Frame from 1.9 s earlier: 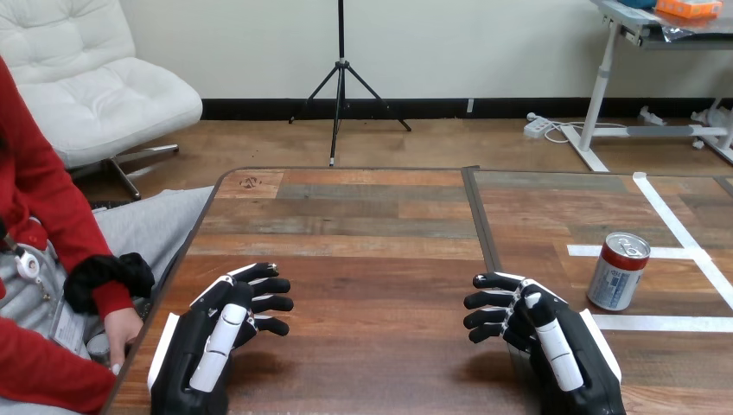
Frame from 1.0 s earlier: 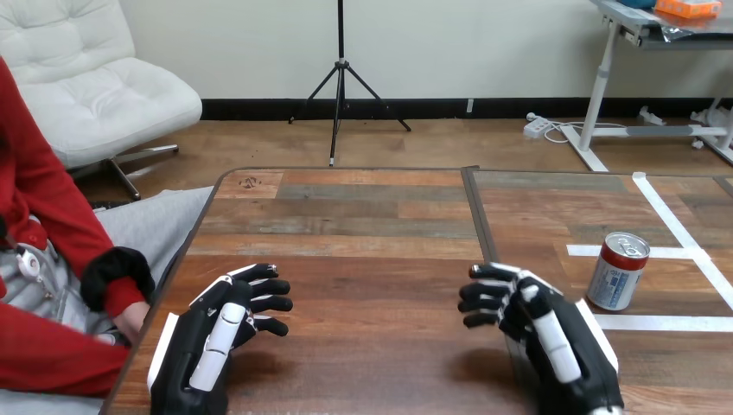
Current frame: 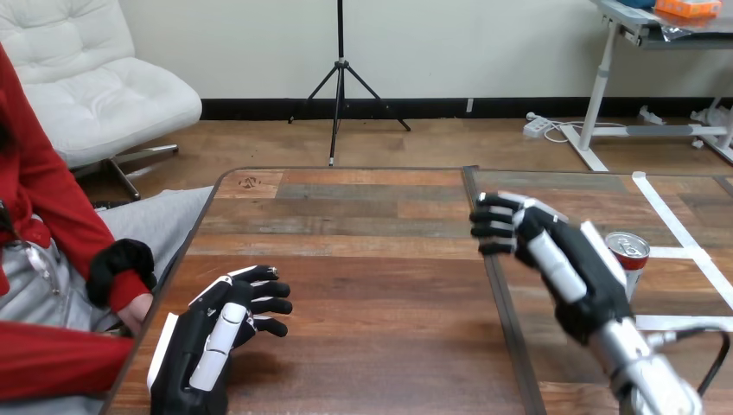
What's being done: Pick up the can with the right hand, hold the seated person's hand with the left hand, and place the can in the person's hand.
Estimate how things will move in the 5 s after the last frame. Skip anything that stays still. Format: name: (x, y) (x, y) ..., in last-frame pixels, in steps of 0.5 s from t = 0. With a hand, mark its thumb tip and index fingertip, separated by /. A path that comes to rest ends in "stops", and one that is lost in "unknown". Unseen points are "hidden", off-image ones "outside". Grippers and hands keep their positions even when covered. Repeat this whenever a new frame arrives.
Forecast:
right robot hand: (521, 220)/(478, 199) (533, 173)/(497, 157) (554, 125)/(527, 111) (582, 89)/(568, 78) (589, 109)/(607, 81) (596, 129)/(646, 83) (591, 152)/(659, 101) (583, 178)/(656, 126) (578, 206)/(649, 156) (576, 229)/(644, 183) (577, 242)/(643, 201)
human hand on the right: outside outside outside (141, 260)/(147, 279) (200, 257)/(206, 273) (260, 254)/(266, 267) (272, 257)/(277, 270) stops

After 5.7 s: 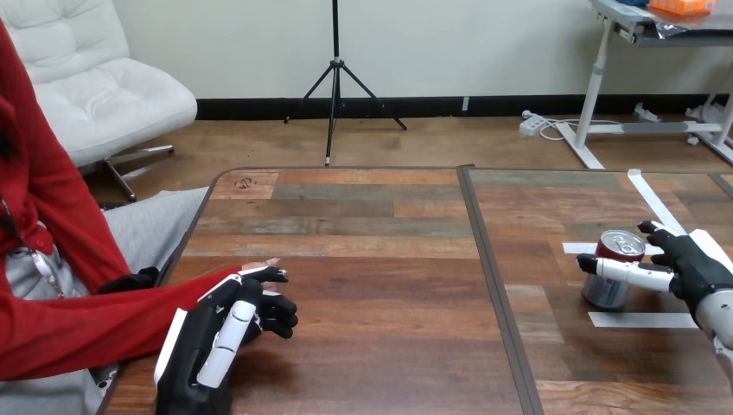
silver and red can: (617, 271) (617, 271) (614, 269) (613, 271) (607, 276) (601, 277) (595, 277) (588, 277) (581, 273) (573, 266) (565, 259)
right robot hand: (578, 261)/(640, 227) (581, 264)/(638, 228) (583, 280)/(629, 238) (578, 288)/(629, 243) (575, 291)/(624, 248) (569, 291)/(618, 247) (563, 290)/(613, 247) (557, 289)/(607, 245) (550, 285)/(599, 240) (542, 279)/(590, 232) (533, 274)/(580, 226)

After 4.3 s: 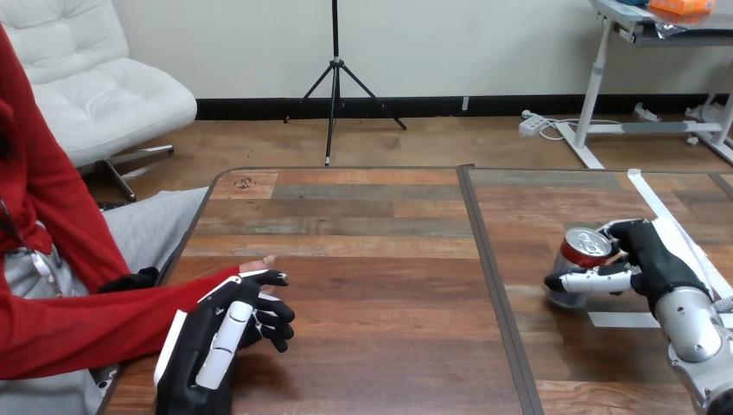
silver and red can: (577, 268) (568, 262) (564, 257) (564, 267) (563, 270) (562, 272) (561, 267) stops
left robot hand: (251, 285)/(287, 281) (255, 282)/(286, 275) (281, 271)/(287, 248) (303, 277)/(282, 214) (298, 275)/(265, 192) (287, 270)/(246, 173) (271, 274)/(232, 177) (265, 287)/(233, 193) (263, 302)/(238, 213) (258, 318)/(238, 229) (252, 329)/(234, 242)
right robot hand: (546, 281)/(594, 235) (536, 275)/(583, 228) (531, 272)/(577, 222) (531, 283)/(576, 232) (531, 286)/(576, 235) (530, 288)/(575, 236) (528, 283)/(573, 233) (529, 281)/(574, 231) stops
human hand on the right: (274, 258)/(277, 274) (274, 258)/(277, 274) (274, 258)/(277, 274) (275, 258)/(277, 274) (275, 258)/(278, 274) (275, 258)/(278, 274) (277, 258)/(280, 275) (278, 258)/(280, 275) (279, 258)/(280, 276) (283, 262)/(282, 279) (292, 269)/(288, 284)

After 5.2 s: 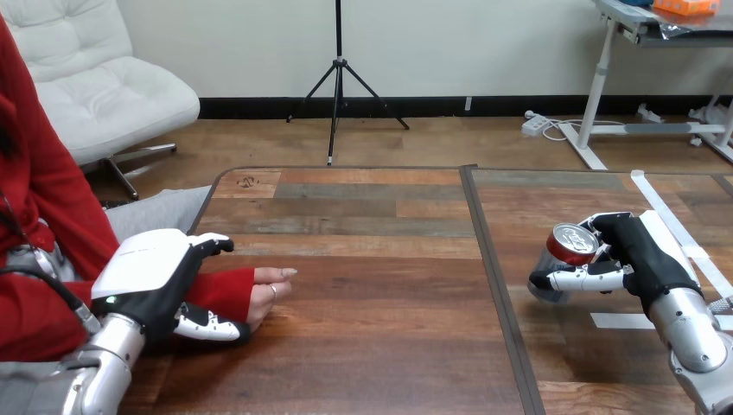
left robot hand: (249, 332)/(231, 246) (238, 336)/(226, 250) (231, 338)/(222, 253) (224, 340)/(219, 256) (223, 340)/(217, 259) (224, 338)/(216, 259) (222, 337)/(214, 258) (225, 329)/(215, 256) (228, 322)/(215, 256) (228, 318)/(214, 255) (234, 313)/(218, 249)
human hand on the right: (295, 272)/(291, 287) (306, 275)/(299, 285) (311, 271)/(303, 283) (316, 268)/(307, 280) (318, 267)/(309, 280) (319, 267)/(310, 280) (320, 267)/(310, 280) (321, 265)/(311, 279) (318, 266)/(313, 280) (313, 258)/(309, 273) (317, 253)/(315, 267)

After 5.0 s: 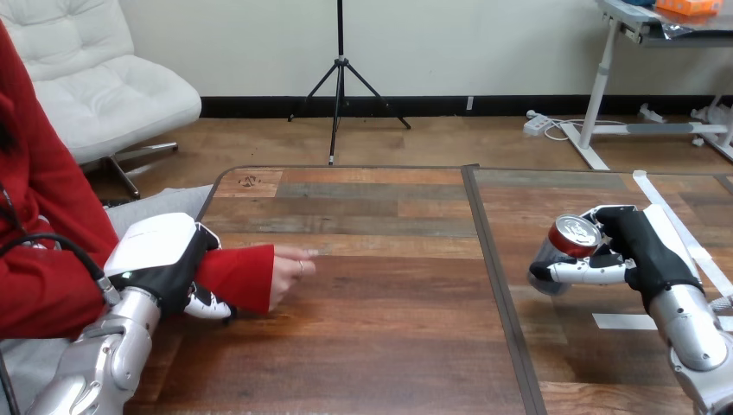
silver and red can: (565, 256) (553, 253) (539, 255) (526, 259) (514, 261) (496, 256) (476, 243) (455, 225) (439, 208) (431, 199) (424, 190)
left robot hand: (234, 313)/(218, 249) (237, 302)/(220, 239) (241, 298)/(222, 236) (244, 298)/(225, 235) (249, 299)/(229, 236) (256, 299)/(236, 235) (262, 300)/(242, 237) (268, 300)/(247, 238) (276, 298)/(254, 235) (283, 293)/(260, 229) (291, 288)/(267, 224)
right robot hand: (530, 269)/(577, 221) (519, 267)/(566, 219) (506, 269)/(551, 221) (494, 272)/(539, 224) (482, 275)/(526, 226) (465, 270)/(506, 219) (445, 260)/(486, 206) (425, 244)/(464, 187) (409, 229)/(448, 169) (401, 221)/(439, 159) (393, 212)/(431, 149)
human hand on the right: (317, 253)/(315, 267) (320, 239)/(318, 253) (324, 233)/(321, 248) (328, 236)/(330, 251) (333, 242)/(342, 258) (340, 242)/(358, 259) (345, 243)/(372, 264) (350, 239)/(383, 268) (354, 228)/(389, 263) (355, 212)/(397, 252) (356, 195)/(405, 241)

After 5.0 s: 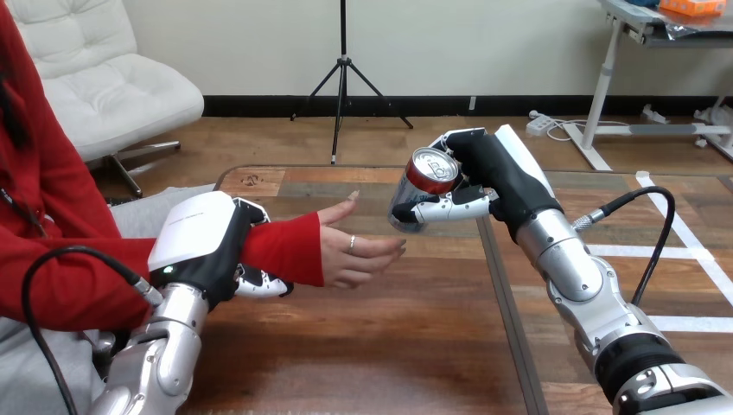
silver and red can: (424, 190) (420, 193) (412, 197) (402, 199) stops
left robot hand: (291, 288)/(267, 224) (298, 285)/(273, 223) (303, 284)/(279, 222) (308, 284)/(284, 221) (312, 284)/(287, 221) (313, 285)/(289, 222) (313, 285)/(289, 222) (313, 285)/(289, 222) (313, 286)/(289, 223) (326, 285)/(296, 222) (347, 283)/(309, 219)
right robot hand: (393, 212)/(431, 149) (390, 214)/(426, 152) (383, 218)/(417, 155) (373, 222)/(405, 158) (366, 226)/(399, 162) (365, 227)/(397, 163) (365, 227)/(397, 163) (365, 227)/(397, 163) (365, 227)/(397, 163) (364, 224)/(388, 165) (361, 218)/(371, 170)
human hand on the right: (356, 195)/(405, 241) (363, 193)/(410, 240) (369, 194)/(415, 240) (376, 196)/(421, 240) (378, 199)/(423, 238) (378, 202)/(410, 238) stops

